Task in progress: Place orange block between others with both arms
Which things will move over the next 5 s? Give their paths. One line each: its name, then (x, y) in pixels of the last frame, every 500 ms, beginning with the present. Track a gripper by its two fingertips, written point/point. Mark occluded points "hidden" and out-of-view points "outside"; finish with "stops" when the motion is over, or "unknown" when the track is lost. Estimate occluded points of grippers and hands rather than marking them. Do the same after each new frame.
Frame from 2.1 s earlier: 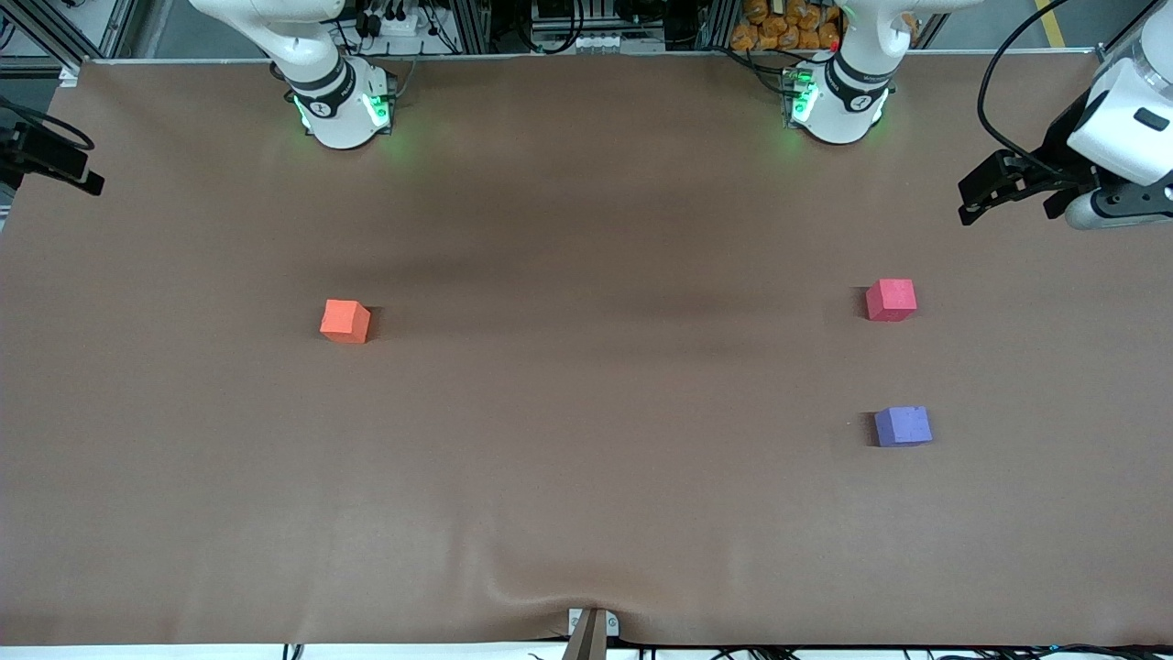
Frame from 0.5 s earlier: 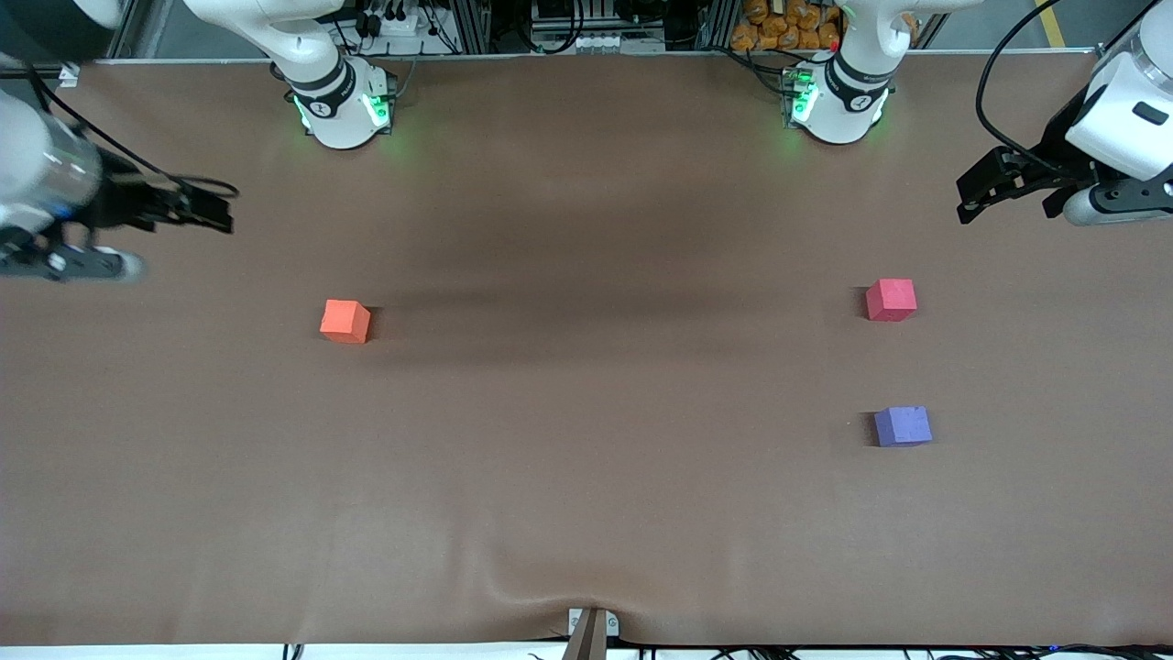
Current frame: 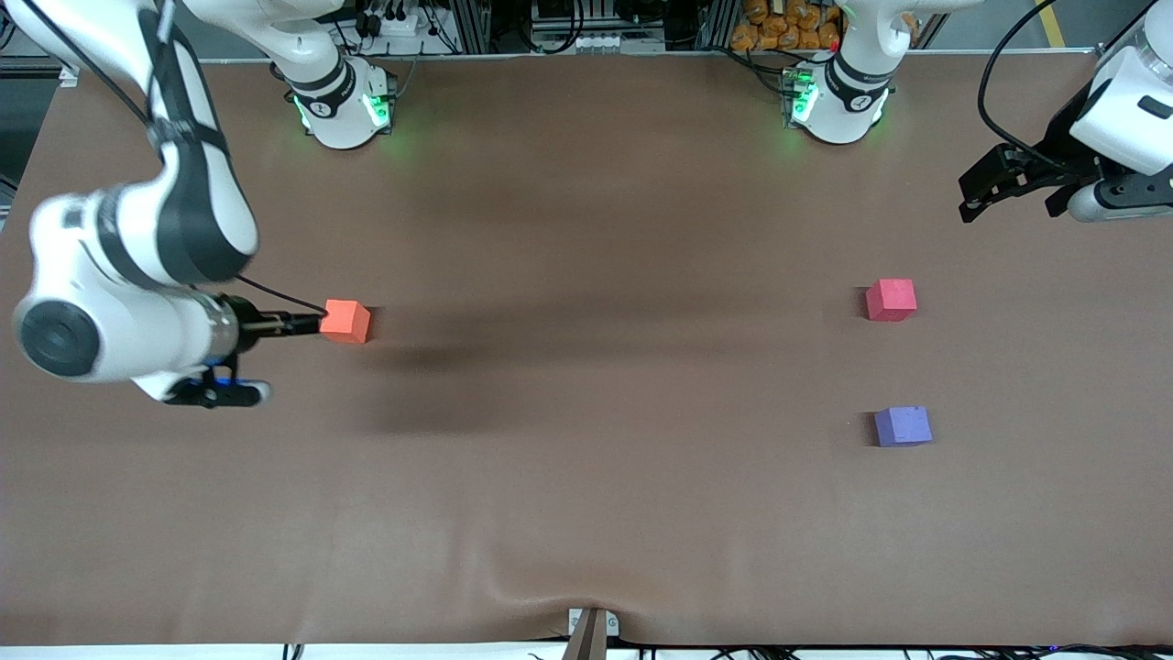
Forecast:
orange block: (345, 321) (345, 321) (345, 321) (345, 321) (347, 323) (379, 345) (510, 356) (561, 345) (590, 350) stops
robot's left gripper: (967, 216)/(1045, 210) (961, 215)/(1040, 209) (965, 216)/(1044, 210) (966, 216)/(1045, 210) (967, 215)/(1046, 208) (984, 201)/(1065, 193) (983, 201)/(1063, 193) (975, 204)/(1054, 197) (960, 211)/(1038, 205) (890, 240)/(966, 240) (723, 290)/(788, 284)
robot's right gripper: (257, 321)/(315, 322) (295, 324)/(346, 326) (308, 320)/(355, 323) (317, 319)/(361, 321) (333, 320)/(358, 320) (360, 345)/(386, 345) (499, 359)/(526, 359) (549, 337)/(576, 339) (567, 340)/(614, 341) (556, 356)/(605, 359) (467, 380)/(521, 384)

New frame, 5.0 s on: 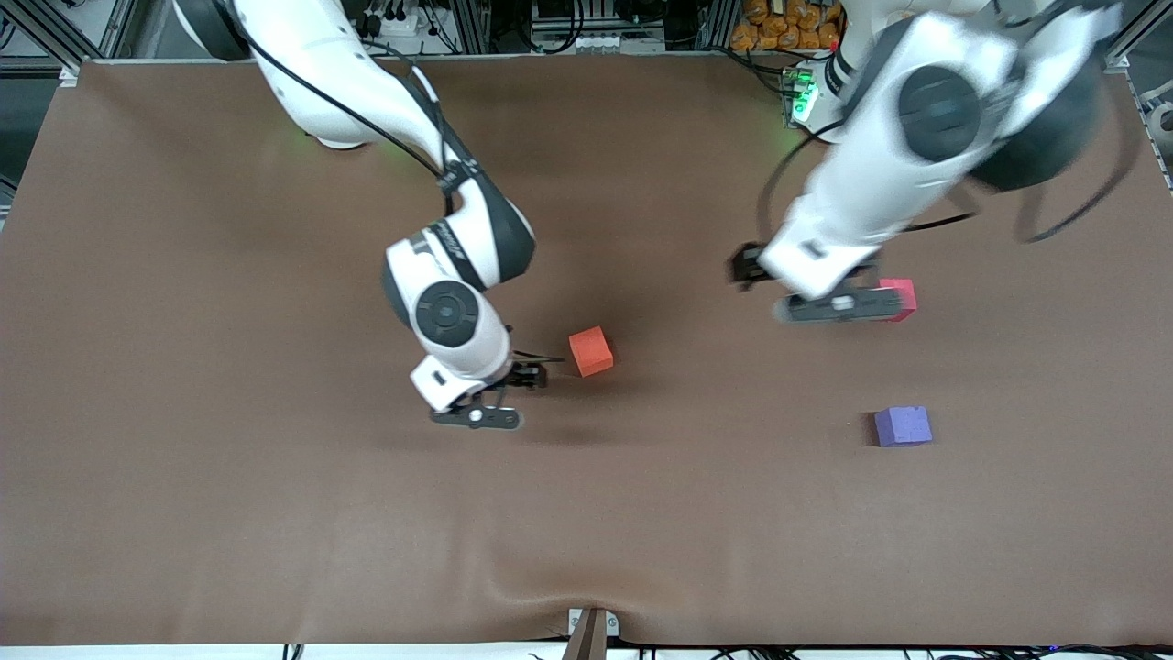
orange block: (590, 350) (590, 350) (590, 350) hidden hidden (634, 379) (760, 401) (845, 387) (901, 369) stops
robot's left gripper: (742, 286)/(808, 281) (618, 308)/(674, 295) (571, 350)/(619, 334) (566, 362)/(611, 346) (571, 357)/(603, 346) (612, 389)/(641, 381) (737, 403)/(770, 398) (866, 383)/(897, 383) (892, 361)/(921, 362) (893, 359)/(922, 359) (884, 364)/(912, 365)
robot's right gripper: (476, 381)/(529, 384) (293, 357)/(353, 360) (147, 274)/(211, 278) (78, 237)/(149, 239) (74, 229)/(146, 231) (63, 216)/(135, 220) (24, 193)/(99, 199) (28, 211)/(103, 212) (34, 214)/(109, 214) (47, 219)/(122, 217) (49, 220)/(124, 217)

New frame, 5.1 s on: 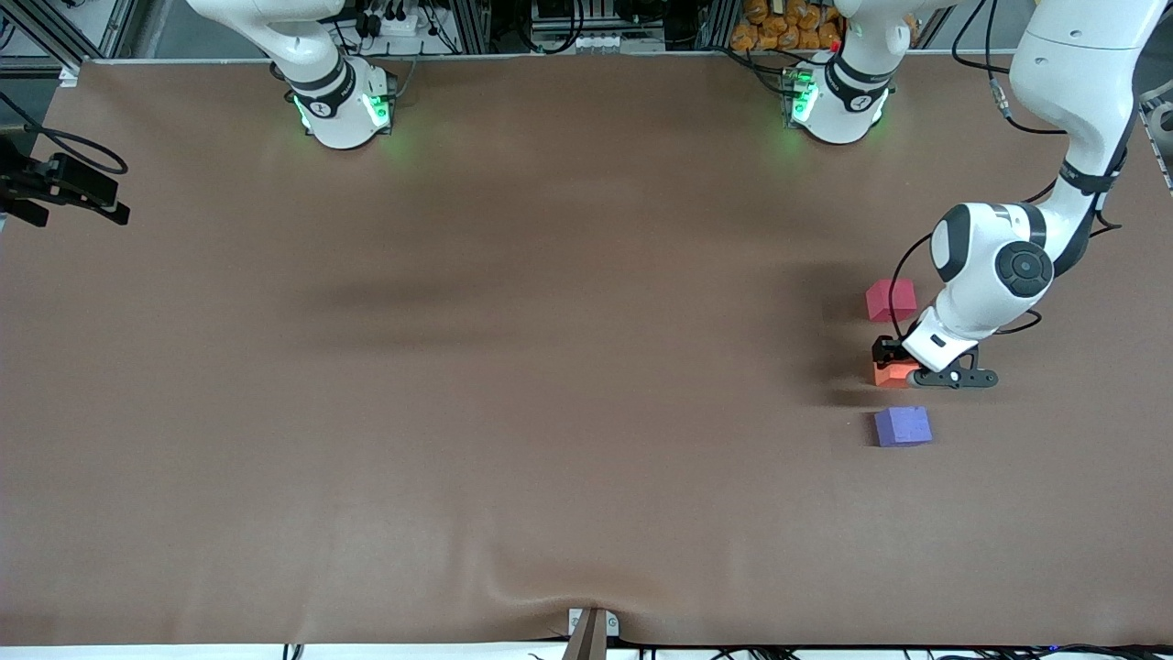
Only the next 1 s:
robot's left gripper: (882, 365)/(915, 366) (897, 374)/(950, 374) (969, 315)/(1040, 312)

